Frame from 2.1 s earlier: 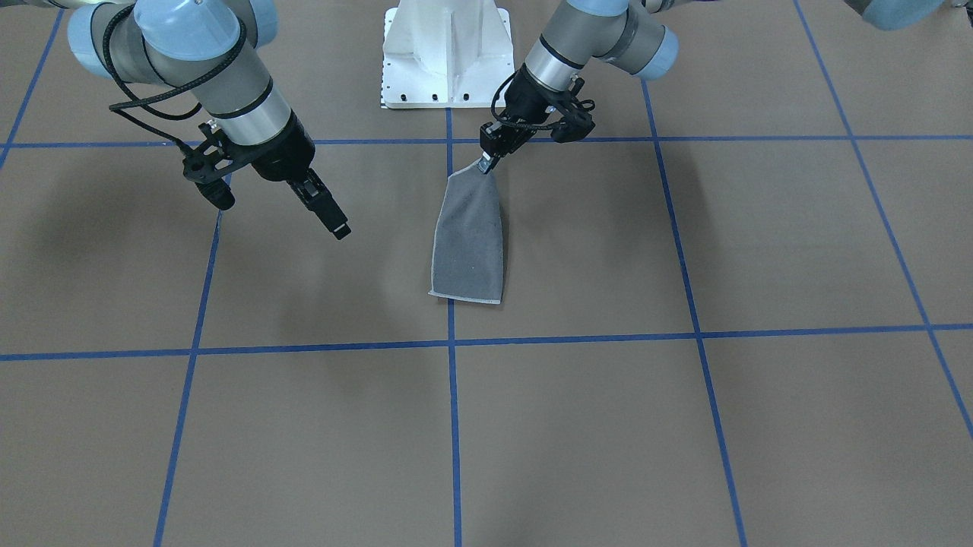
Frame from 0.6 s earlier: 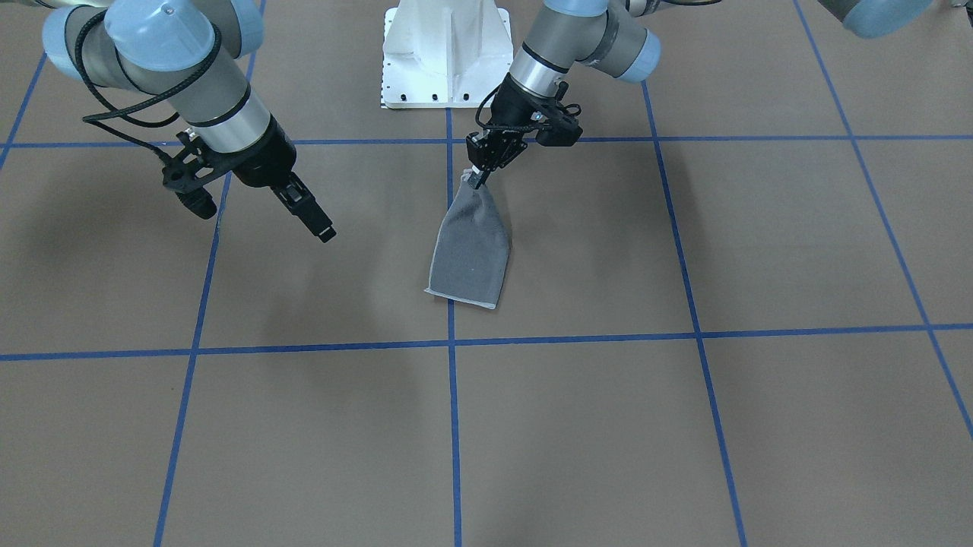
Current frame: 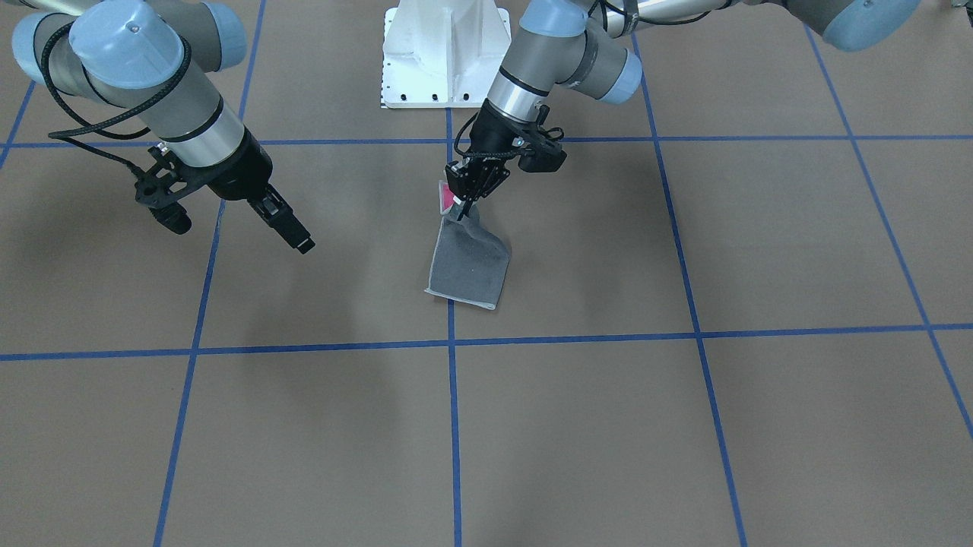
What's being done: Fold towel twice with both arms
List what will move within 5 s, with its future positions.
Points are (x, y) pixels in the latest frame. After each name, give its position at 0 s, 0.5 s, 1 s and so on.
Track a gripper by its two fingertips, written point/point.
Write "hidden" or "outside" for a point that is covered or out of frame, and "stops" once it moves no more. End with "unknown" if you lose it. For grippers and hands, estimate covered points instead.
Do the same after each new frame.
grey and pink towel: (467, 257) (466, 278) (465, 293) (463, 297) stops
robot's left gripper: (455, 227)/(455, 227) (455, 267)/(455, 267) (447, 292)/(447, 292) (448, 322)/(442, 324) (466, 323)/(428, 339) (481, 309)/(443, 326) (526, 297)/(492, 314) (542, 294)/(510, 311) stops
robot's right gripper: (306, 250)/(276, 216) (297, 258)/(266, 224) (295, 259)/(264, 225) (295, 259)/(263, 225) (296, 259)/(264, 225) (307, 268)/(276, 233) (341, 298)/(309, 265) (396, 338)/(363, 307) (425, 332)/(395, 304) (429, 330)/(403, 306) (426, 331)/(403, 309)

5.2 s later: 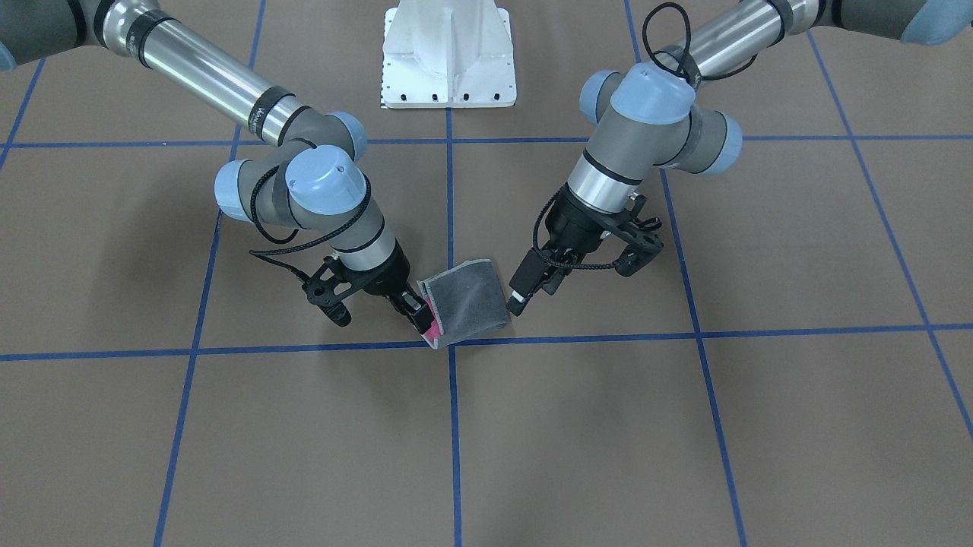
robot's left gripper: (545, 294)/(513, 312) (545, 294)/(513, 312) (545, 294)/(513, 312) (544, 293)/(512, 311) (542, 293)/(510, 311) (541, 292)/(509, 310) (540, 291)/(508, 309) (540, 291)/(507, 309) (540, 285)/(508, 302) (551, 277)/(520, 292) (552, 277)/(521, 292)
robot's right gripper: (426, 331)/(404, 310) (426, 331)/(405, 311) (426, 330)/(408, 314) (421, 321)/(420, 321) (428, 305)/(427, 305) (437, 285)/(437, 285) (436, 283)/(432, 280) (448, 285)/(422, 265) (460, 279)/(425, 253) (475, 268)/(443, 242) (476, 268)/(449, 242)

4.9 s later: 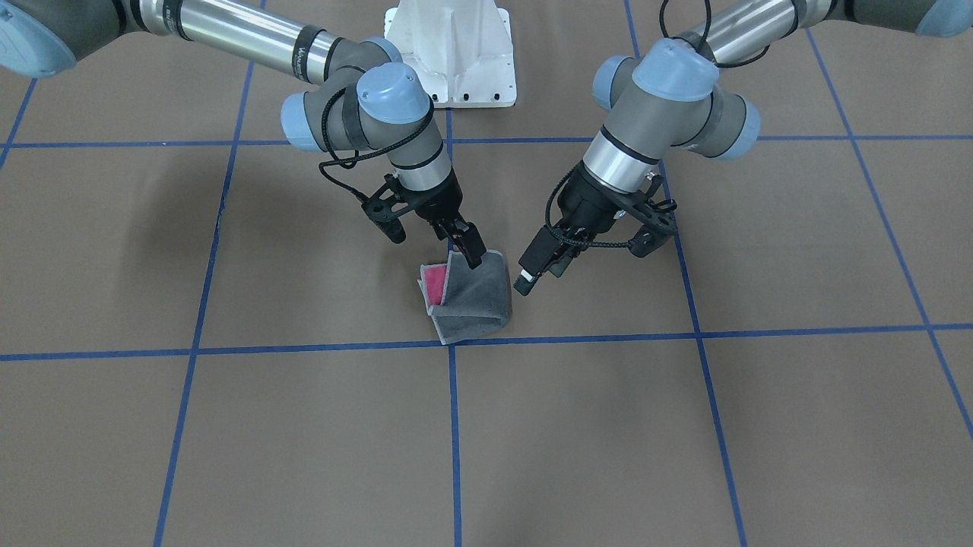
robot's left gripper: (552, 276)/(521, 292) (553, 277)/(522, 293) (552, 277)/(520, 293) (550, 278)/(518, 294) (549, 279)/(517, 296) (547, 279)/(516, 295) (544, 278)/(513, 294) (543, 277)/(512, 294) (544, 278)/(512, 294) (545, 279)/(513, 295) (527, 289)/(493, 307)
robot's right gripper: (476, 267)/(448, 240) (475, 273)/(452, 249) (472, 271)/(457, 256) (465, 262)/(463, 260) (461, 261)/(459, 259) (451, 275)/(449, 273) (443, 284)/(441, 281) (438, 288)/(435, 285) (435, 295)/(417, 276) (431, 293)/(399, 264) (421, 330)/(388, 297)

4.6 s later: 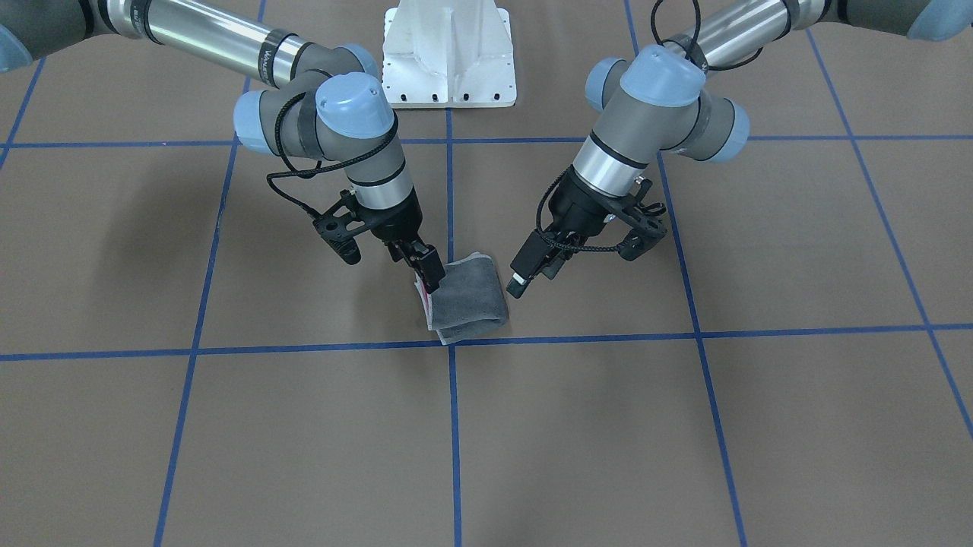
robot's left gripper: (545, 279)/(513, 295) (517, 294)/(482, 313) (486, 297)/(450, 313) (487, 302)/(450, 315) (493, 307)/(456, 319) (498, 310)/(461, 323) (508, 311)/(472, 325) (550, 314)/(516, 329) (691, 305)/(657, 313) (865, 302)/(811, 300) (944, 271)/(881, 264)
robot's right gripper: (430, 298)/(397, 269) (408, 340)/(374, 306) (312, 383)/(277, 344) (282, 390)/(247, 351) (280, 390)/(244, 351) (275, 390)/(239, 351) (275, 390)/(239, 351) (260, 394)/(225, 353) (174, 392)/(137, 355) (48, 365)/(2, 344) outside

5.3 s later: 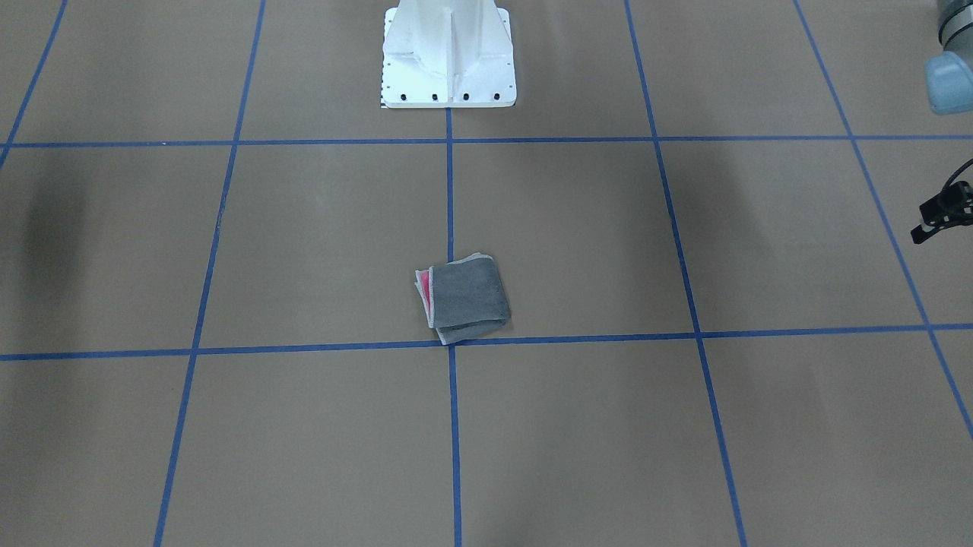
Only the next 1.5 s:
robot's left gripper: outside/(914, 240) outside/(953, 215) stops

